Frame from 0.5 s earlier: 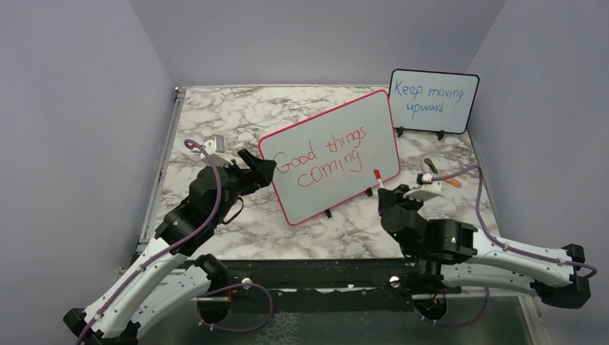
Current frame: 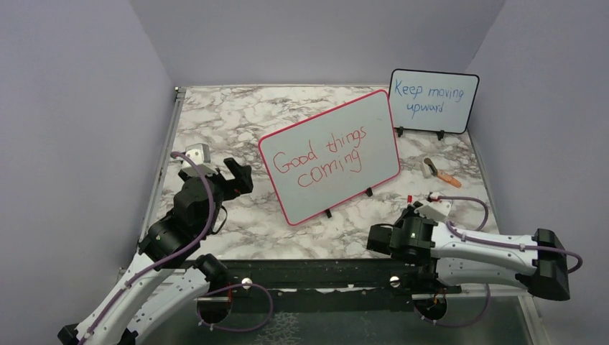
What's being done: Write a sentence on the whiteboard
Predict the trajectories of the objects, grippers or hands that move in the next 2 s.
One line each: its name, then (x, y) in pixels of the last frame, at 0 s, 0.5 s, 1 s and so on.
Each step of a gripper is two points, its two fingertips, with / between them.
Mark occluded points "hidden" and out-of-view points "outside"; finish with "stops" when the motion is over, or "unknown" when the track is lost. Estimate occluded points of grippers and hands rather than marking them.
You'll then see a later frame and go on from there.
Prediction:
red-capped white marker: (407, 214) hidden hidden (392, 202) (392, 202)
robot's left gripper: (220, 172)/(249, 166) (215, 175)/(245, 170) (208, 175)/(237, 167) (207, 173)/(236, 166) (195, 170)/(227, 166)
robot's right gripper: (408, 210)/(410, 211) (400, 197)/(403, 199) (399, 196)/(402, 198) (394, 195)/(407, 205) (415, 161)/(443, 177)

